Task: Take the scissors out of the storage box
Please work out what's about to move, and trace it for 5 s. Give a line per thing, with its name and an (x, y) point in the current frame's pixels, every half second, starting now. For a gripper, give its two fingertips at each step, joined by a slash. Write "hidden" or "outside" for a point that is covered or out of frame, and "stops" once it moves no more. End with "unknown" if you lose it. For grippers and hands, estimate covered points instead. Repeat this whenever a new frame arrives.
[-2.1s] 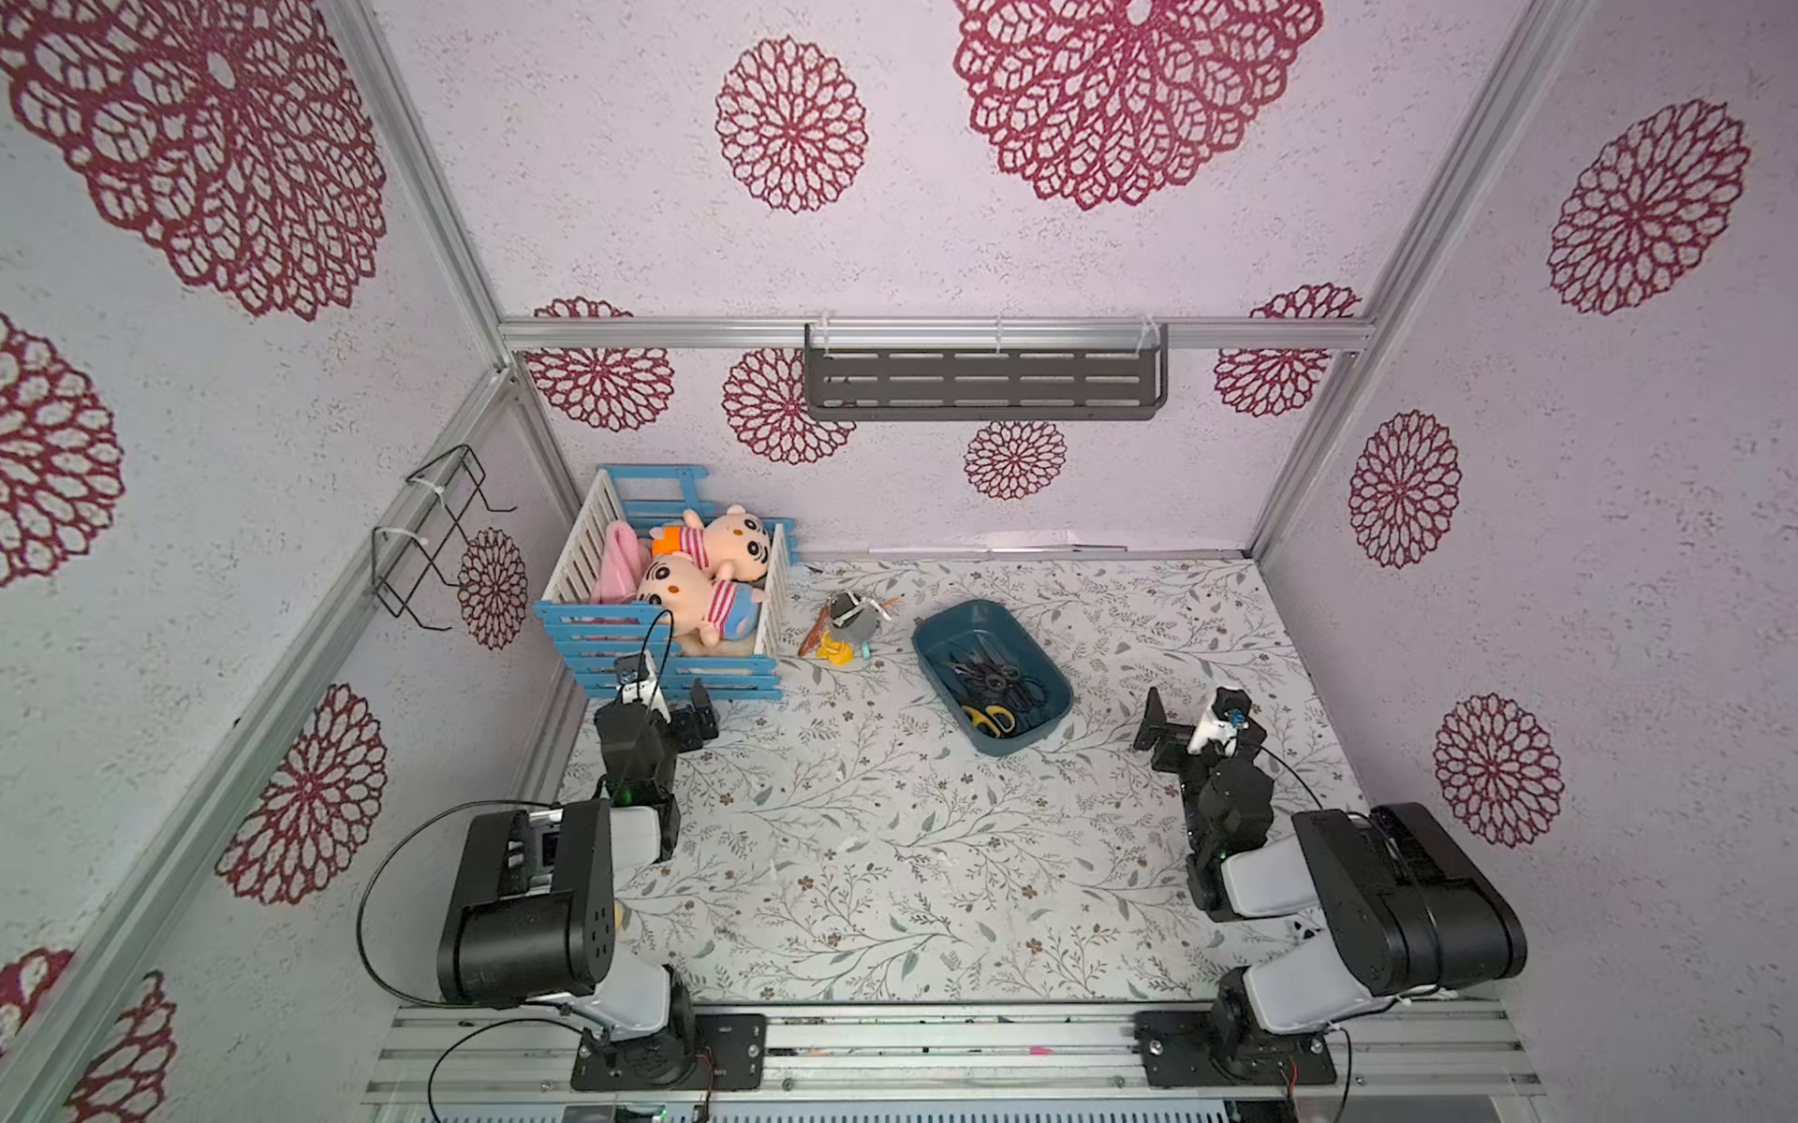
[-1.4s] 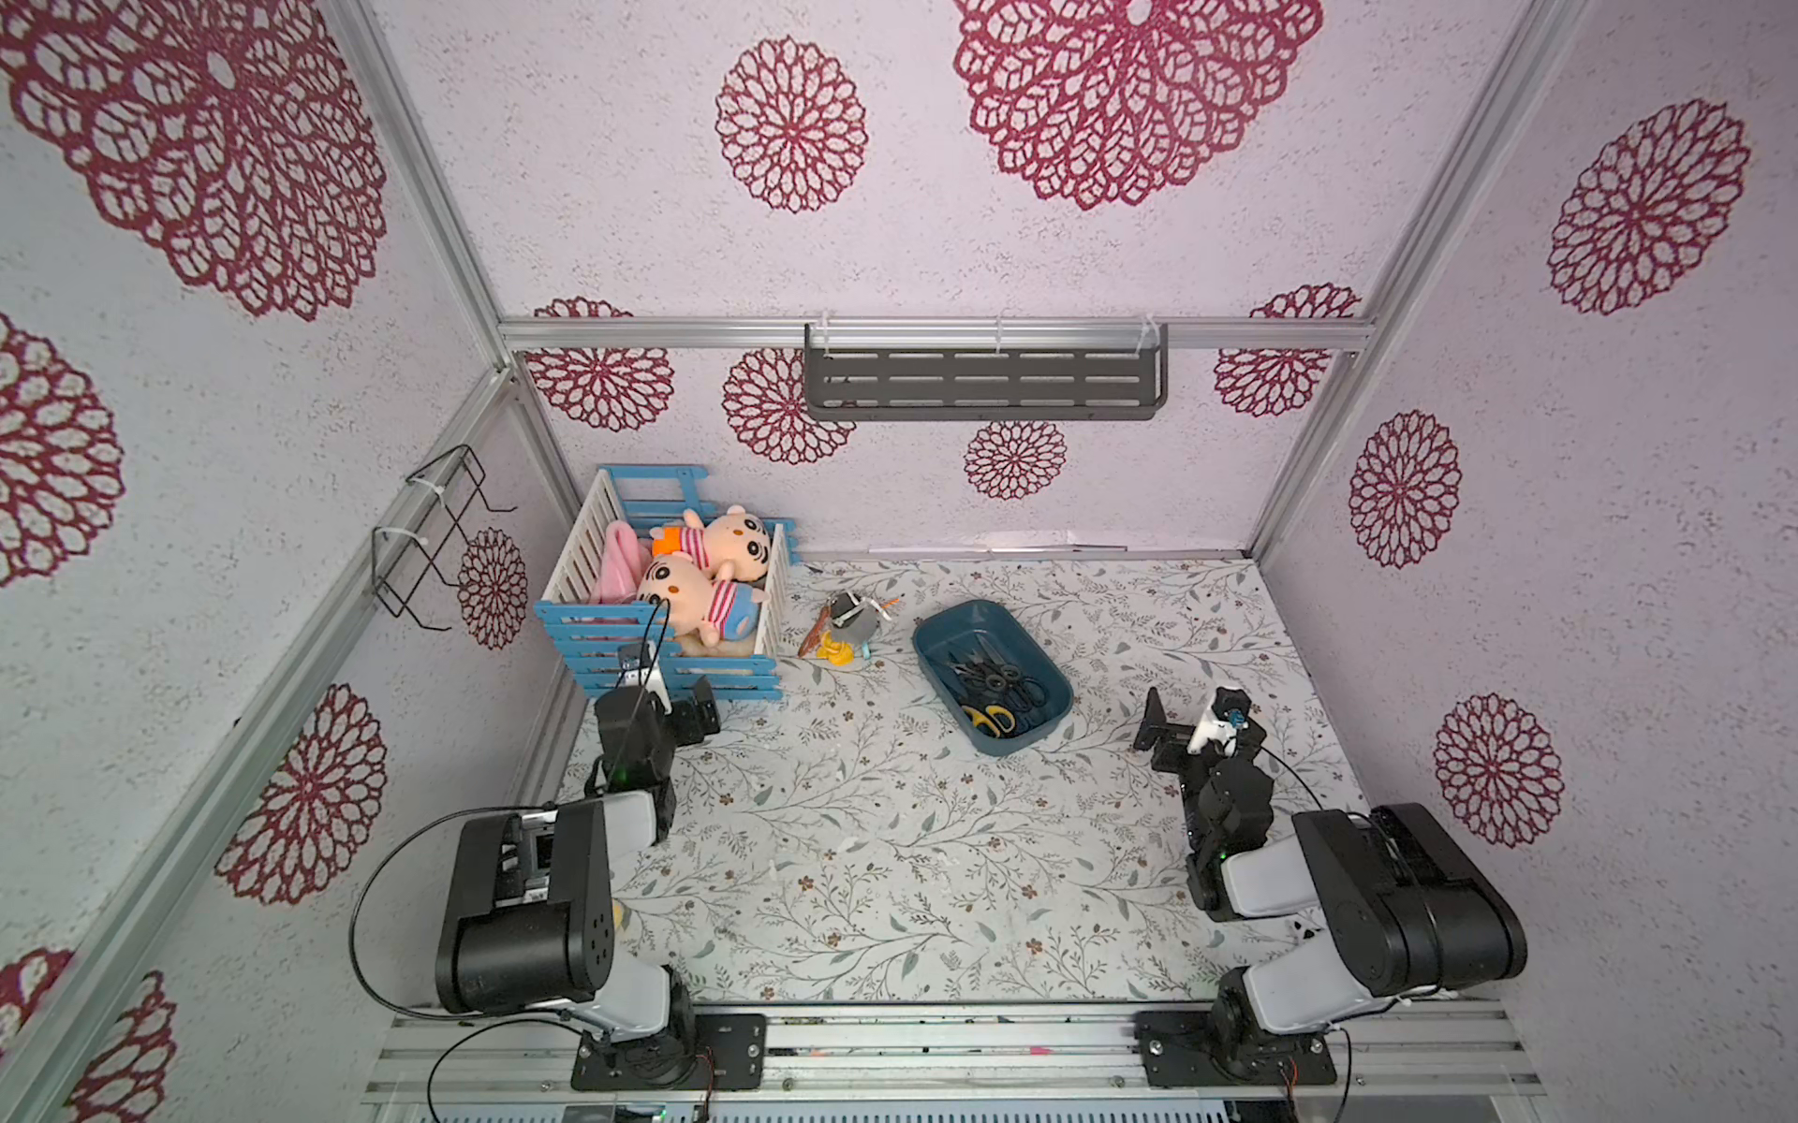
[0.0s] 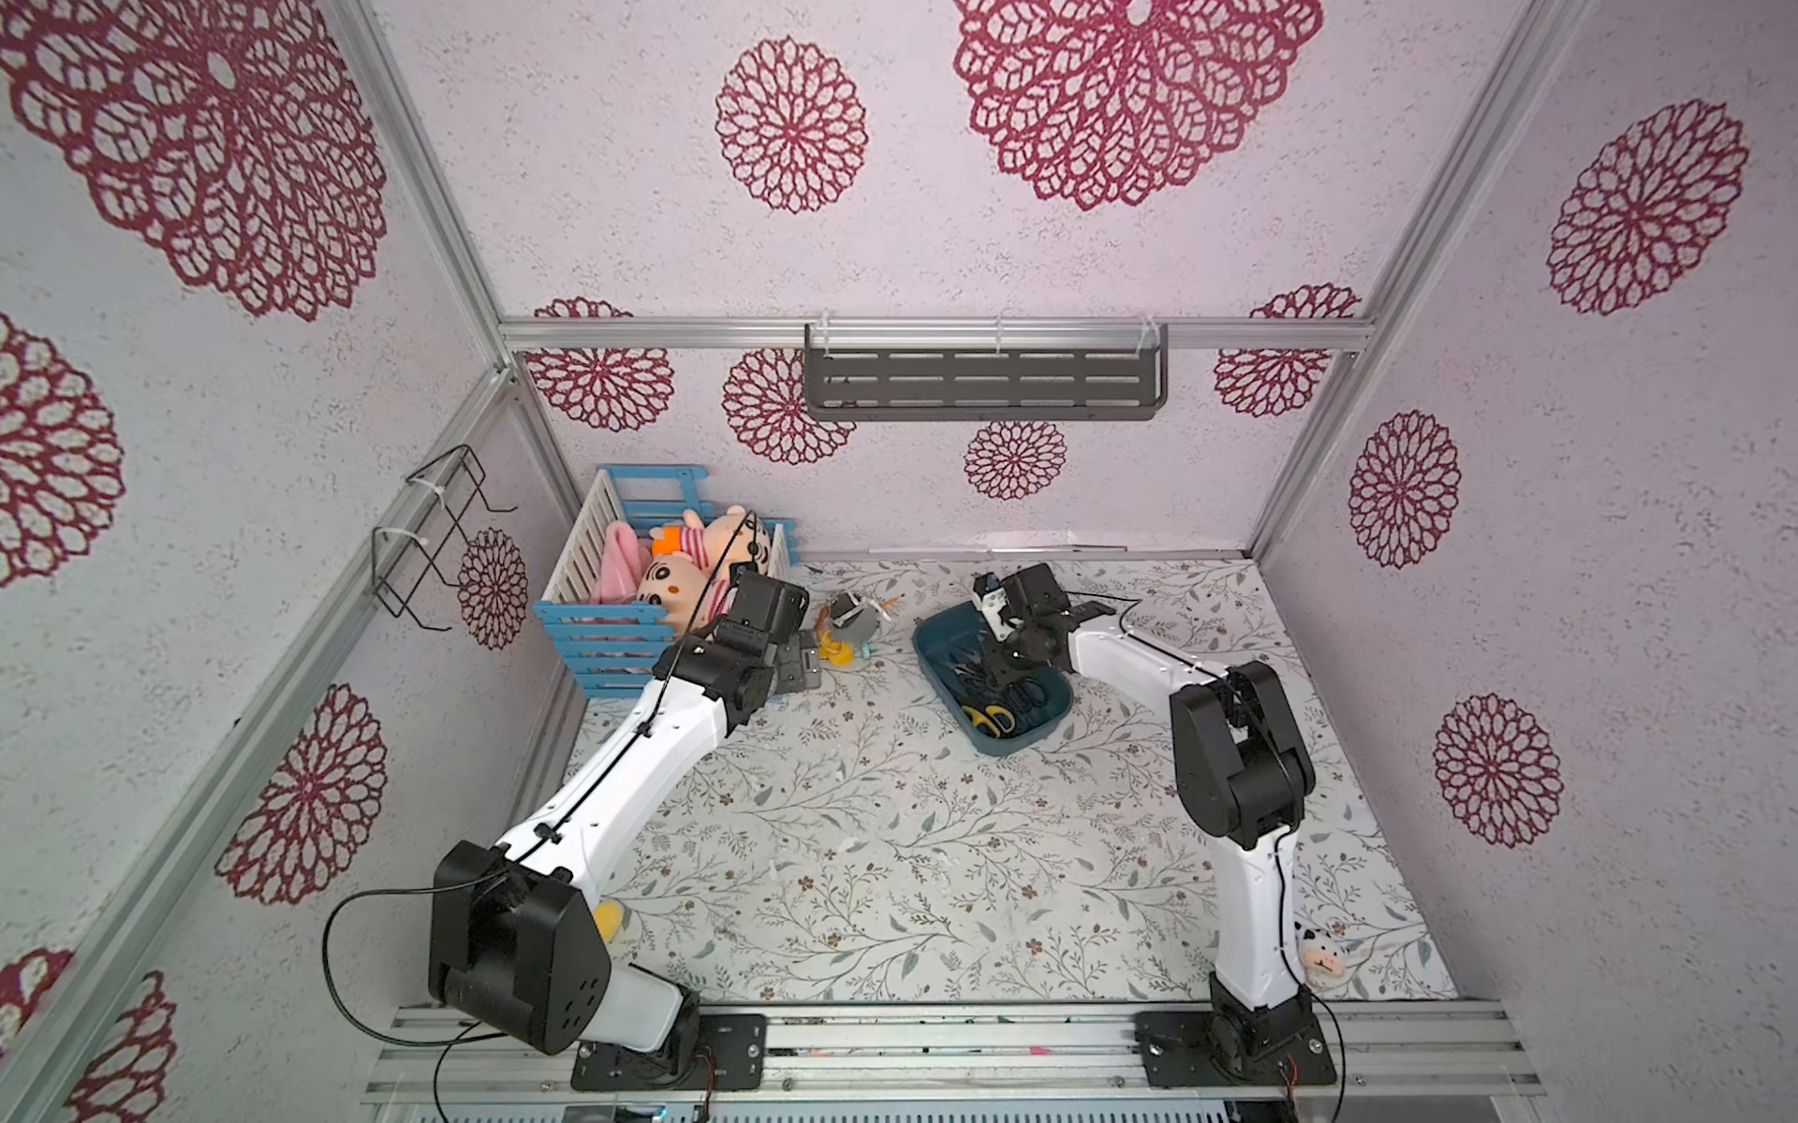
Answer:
robot's right gripper: (985, 664)/(1006, 654) (995, 677)/(1013, 665) (992, 678)/(1009, 667) (977, 681)/(994, 669) (970, 665)/(989, 651) (978, 677)/(995, 662) (975, 686)/(992, 672) (965, 691)/(976, 684) (966, 687)/(976, 682) (982, 672)/(1001, 662) (980, 665)/(998, 655)

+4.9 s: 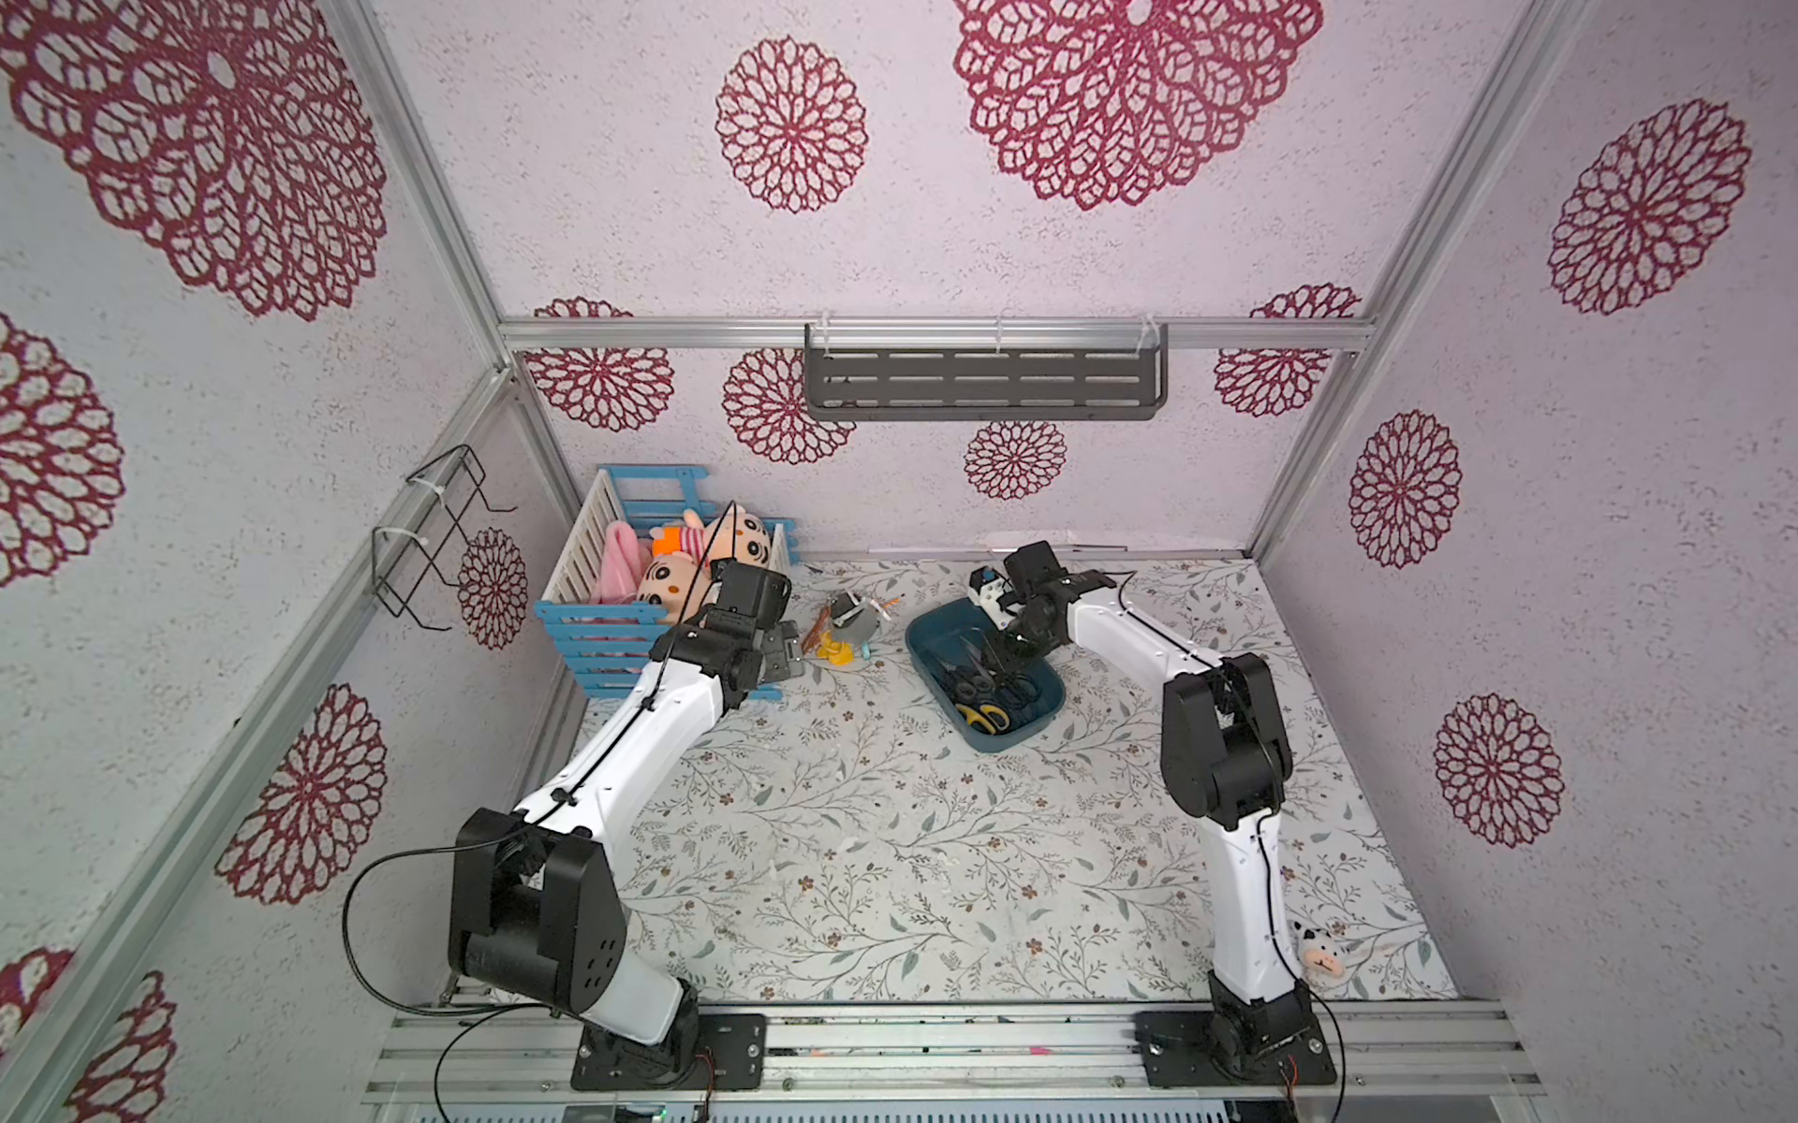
robot's right gripper: (984, 664)/(1003, 654) (972, 682)/(988, 672) (969, 688)/(984, 676) (960, 679)/(976, 670) (955, 696)/(972, 690) (950, 686)/(963, 684) (966, 678)/(969, 678) (989, 650)/(993, 649) (973, 650)/(989, 646) (979, 673)/(994, 668) (977, 679)/(992, 672)

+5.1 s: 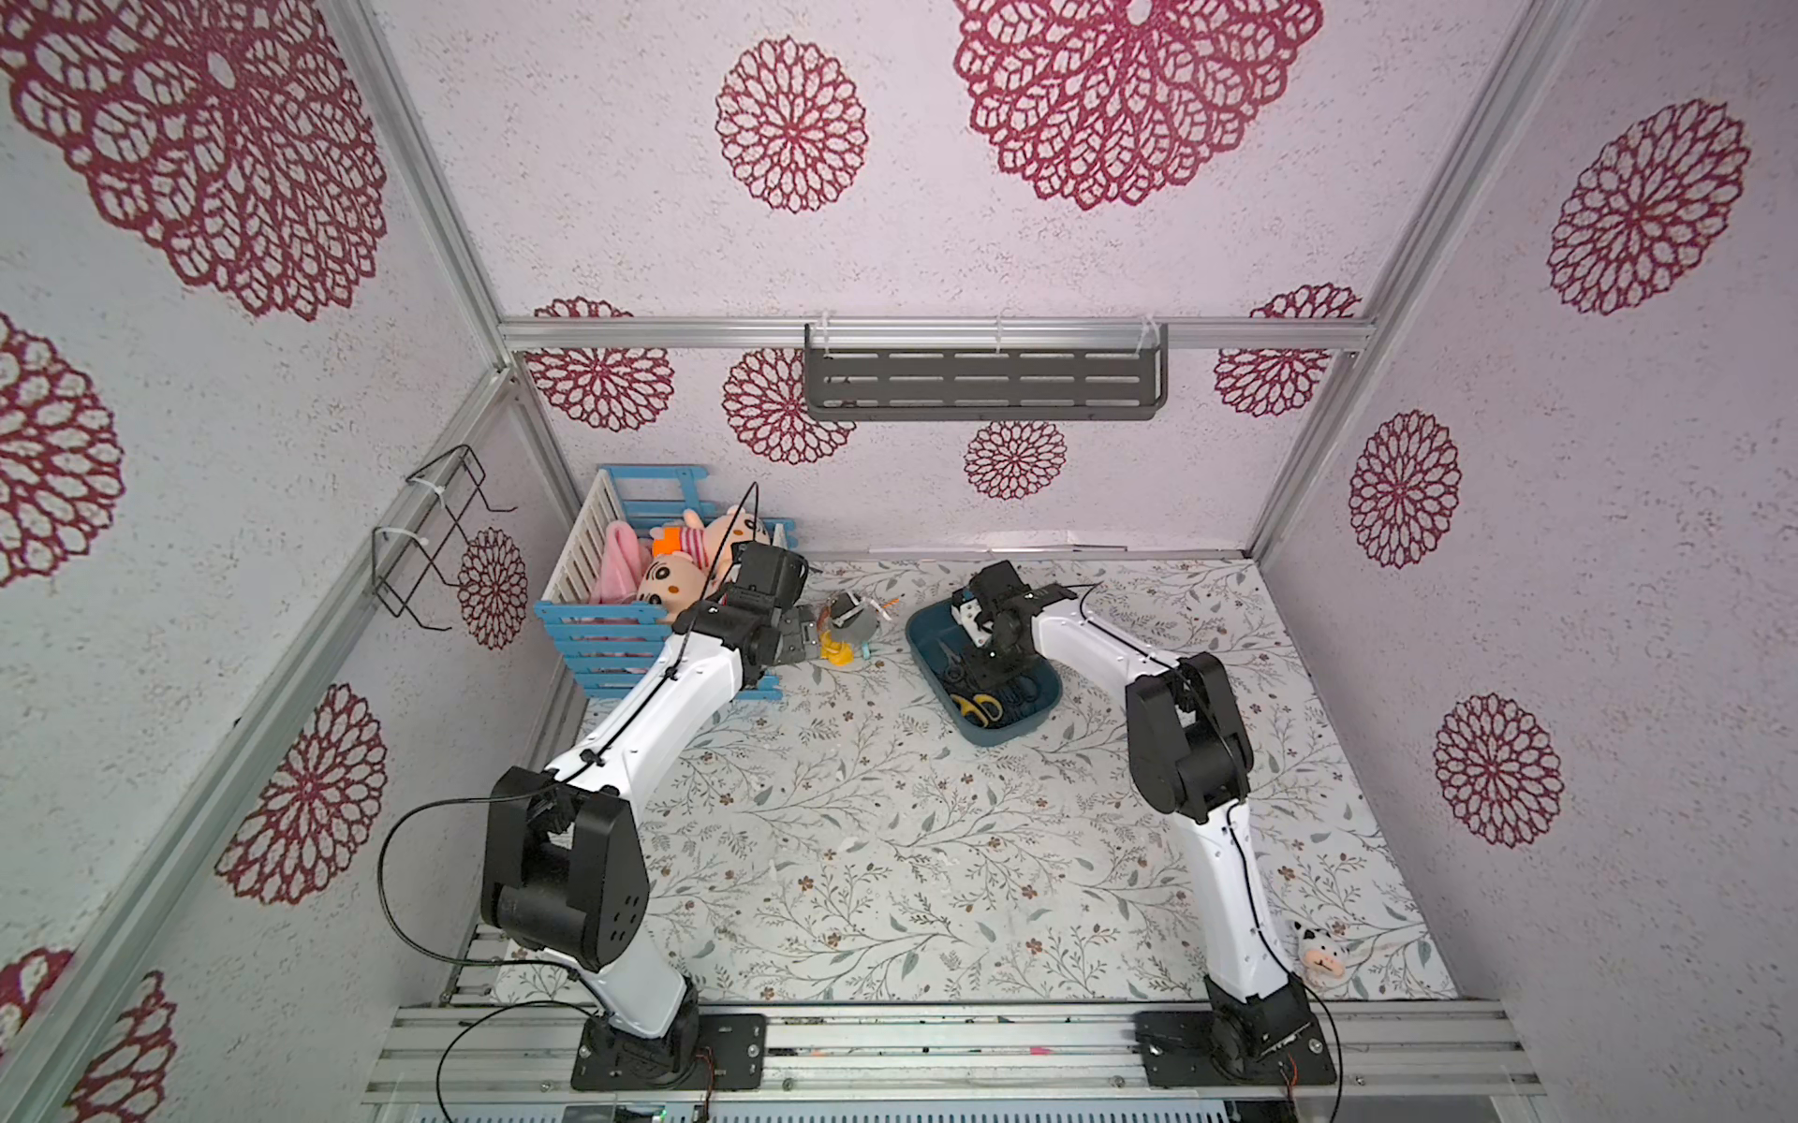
small black scissors: (983, 668) (983, 668) (990, 645) (1031, 691) (1080, 775) (1093, 806) stops
robot's left gripper: (725, 645)/(797, 634) (724, 638)/(797, 627) (728, 638)/(800, 627) (741, 621)/(813, 612) (759, 553)/(831, 548) (755, 598)/(826, 596) (753, 600)/(824, 597) (769, 614)/(840, 611) (765, 640)/(836, 638) stops
robot's right gripper: (974, 681)/(991, 673) (971, 679)/(978, 676) (981, 657)/(987, 655) (1055, 709)/(1062, 705) (1105, 795)/(1110, 790) (1113, 829)/(1118, 823) (1105, 775)/(1125, 752) (991, 665)/(1019, 645) (983, 706)/(1009, 689) stops

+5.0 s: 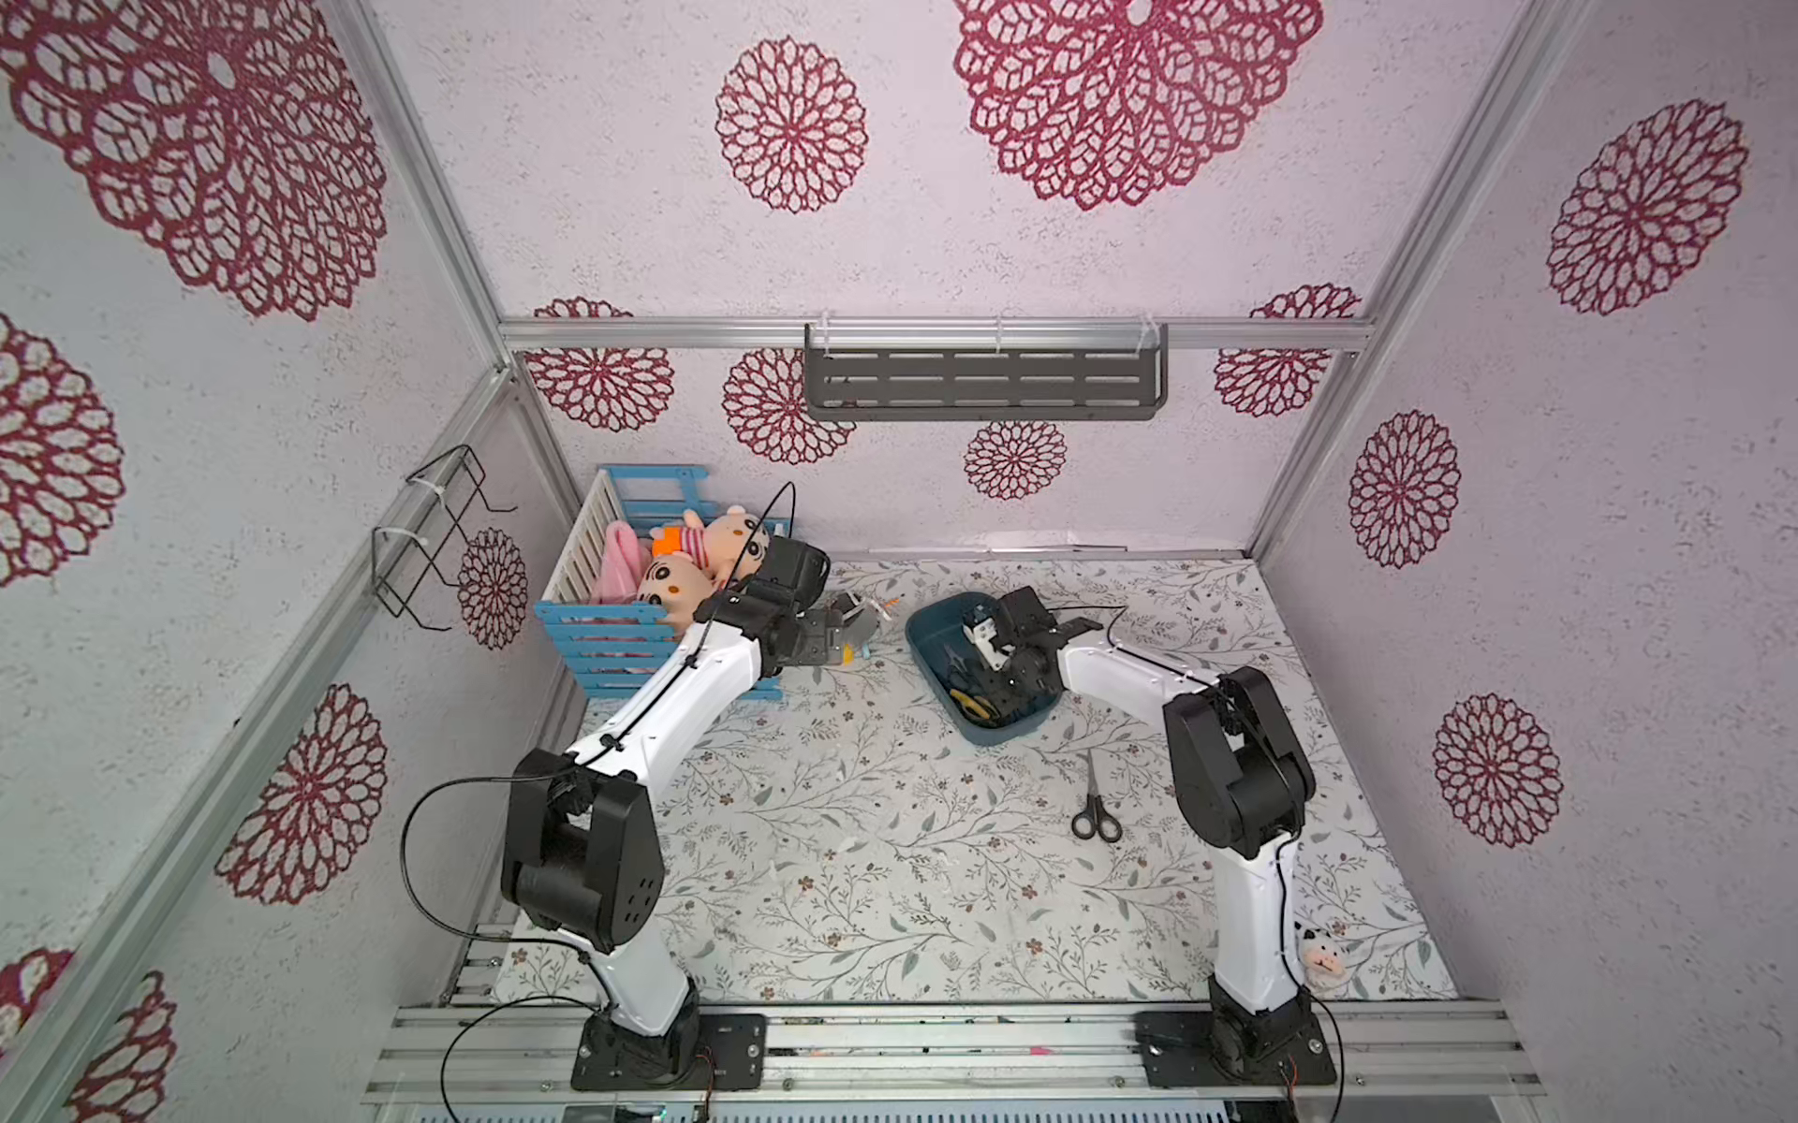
yellow-handled scissors: (969, 696) (969, 696) (969, 696) (965, 696) (977, 669) (1021, 642) (1139, 746) (1143, 774) stops
robot's left gripper: (753, 642)/(824, 640) (752, 635)/(825, 632) (754, 637)/(825, 634) (752, 637)/(824, 634) (751, 634)/(823, 630) (780, 637)/(852, 636) (814, 630)/(886, 630) (815, 614)/(887, 618) (788, 607)/(860, 608) stops
robot's right gripper: (988, 698)/(1011, 682) (980, 681)/(1000, 666) (977, 710)/(994, 694) (970, 722)/(983, 710) (978, 697)/(985, 692) (1032, 667)/(1042, 666) (1142, 788)/(1153, 792) (1146, 801)/(1157, 804) (1141, 799)/(1152, 802) (1141, 774)/(1167, 780) (1110, 756)/(1121, 758)

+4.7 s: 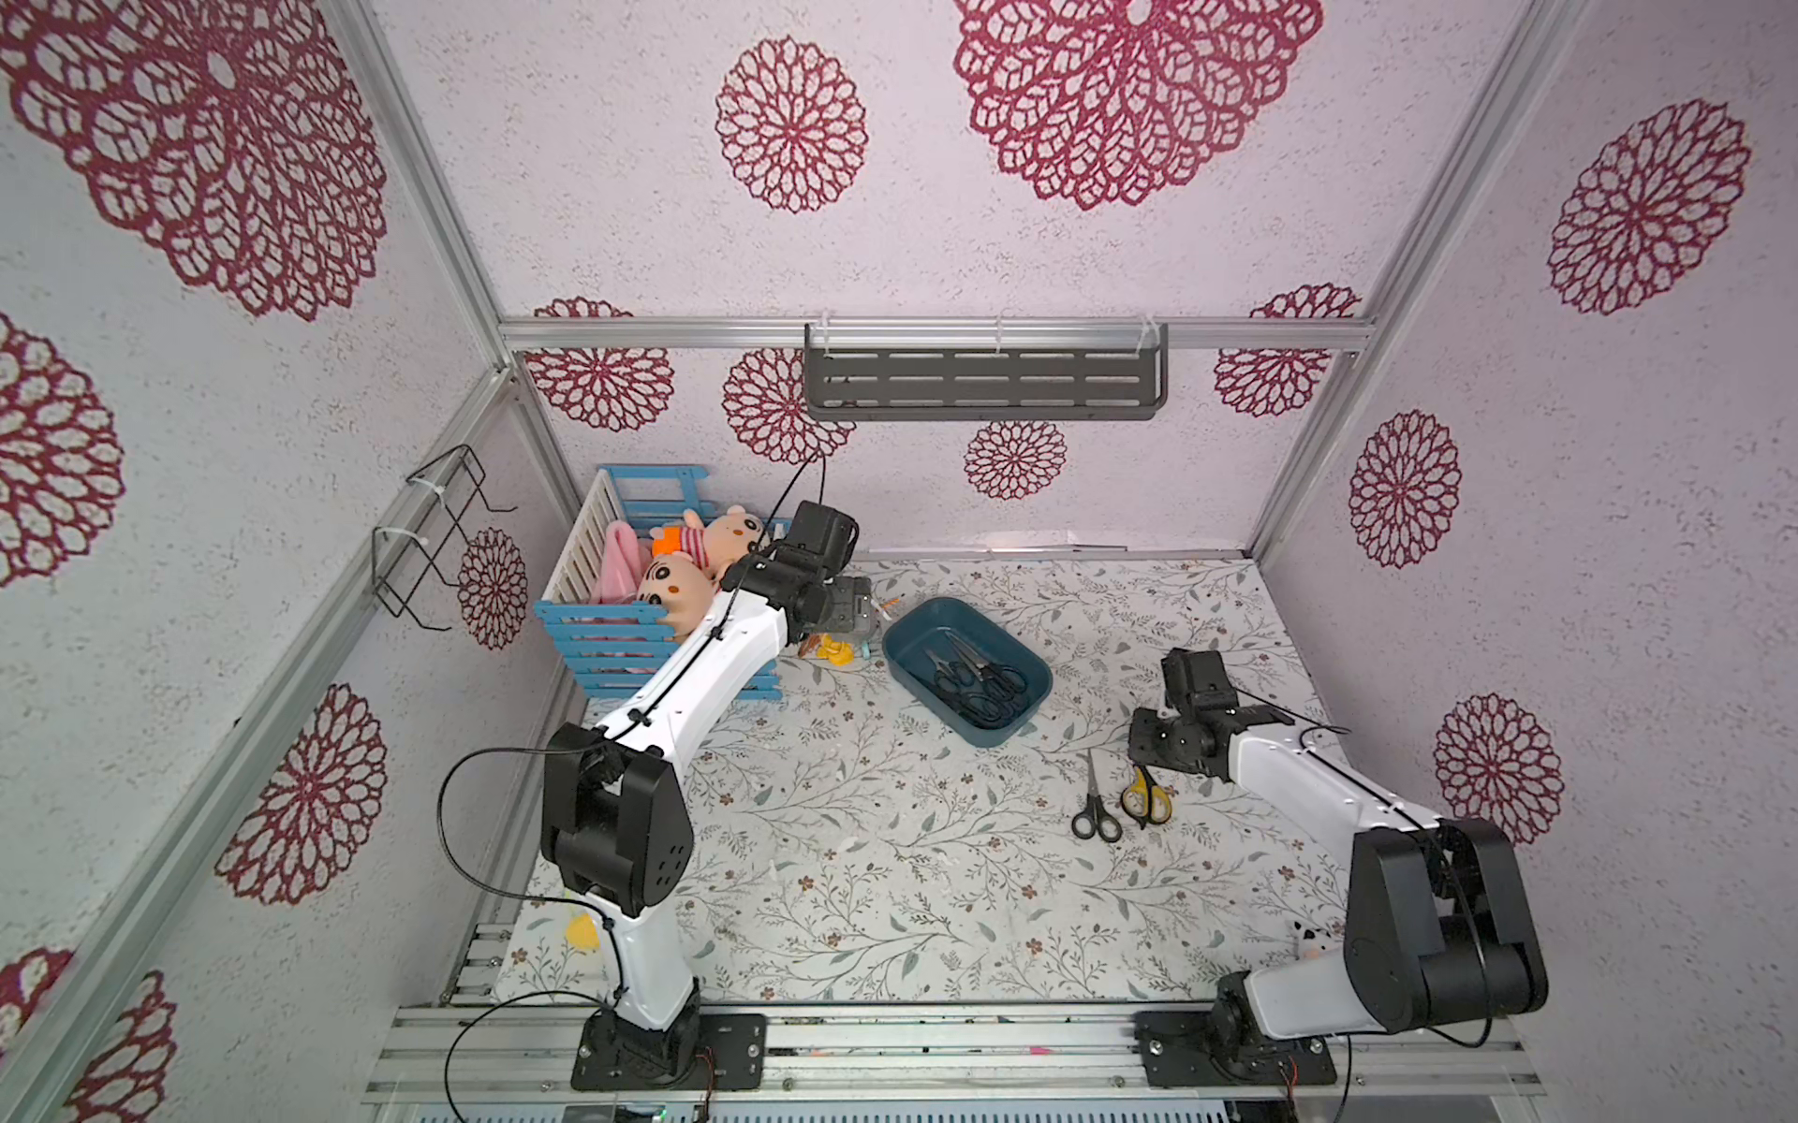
robot's left gripper: (782, 606)/(853, 607) (783, 598)/(854, 599) (780, 599)/(851, 598) (782, 610)/(853, 610) (768, 634)/(839, 632) (761, 632)/(832, 628) stops
robot's right gripper: (1135, 743)/(1158, 747) (1111, 769)/(1121, 771) (1122, 784)/(1133, 786) (1046, 632)/(1066, 631) (987, 669)/(1002, 663) (980, 685)/(995, 680) (976, 687)/(988, 682) (977, 679)/(980, 679) (967, 644)/(969, 643) (987, 649)/(998, 643) (991, 679)/(1008, 667)

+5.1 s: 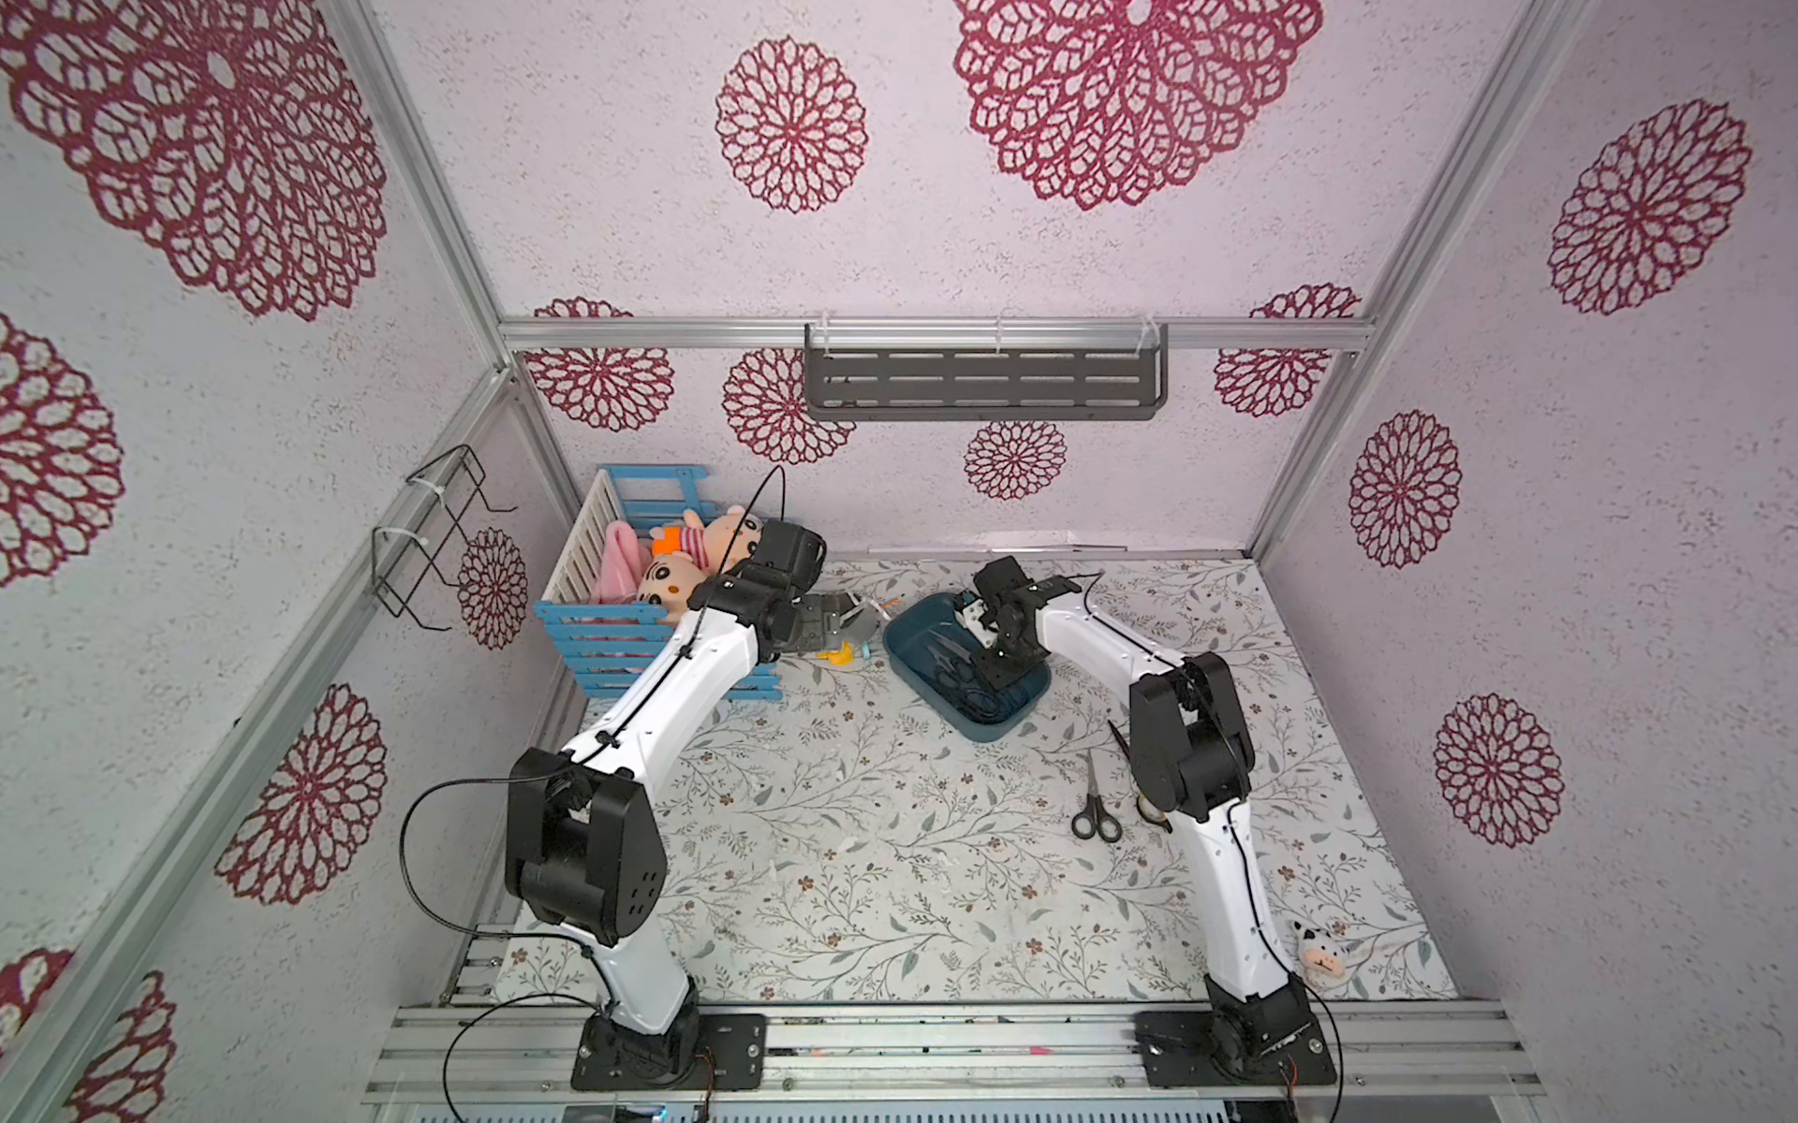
large black scissors: (978, 663) (977, 662) (972, 655) (987, 613) (1012, 728) (1021, 791) stops
robot's left gripper: (749, 631)/(822, 626) (749, 628)/(822, 623) (749, 628)/(822, 623) (761, 622)/(833, 616) (781, 621)/(853, 615) (786, 613)/(859, 606) (784, 613)/(857, 608) (786, 615)/(859, 612) (769, 611)/(842, 604) stops
robot's right gripper: (991, 681)/(1008, 669) (981, 680)/(993, 673) (976, 674)/(985, 670) (994, 639)/(1005, 637) (1032, 800)/(1045, 801) (1015, 819)/(1027, 821) (1010, 813)/(1030, 815) (1053, 767)/(1076, 772) (1155, 797)/(1177, 808) stops

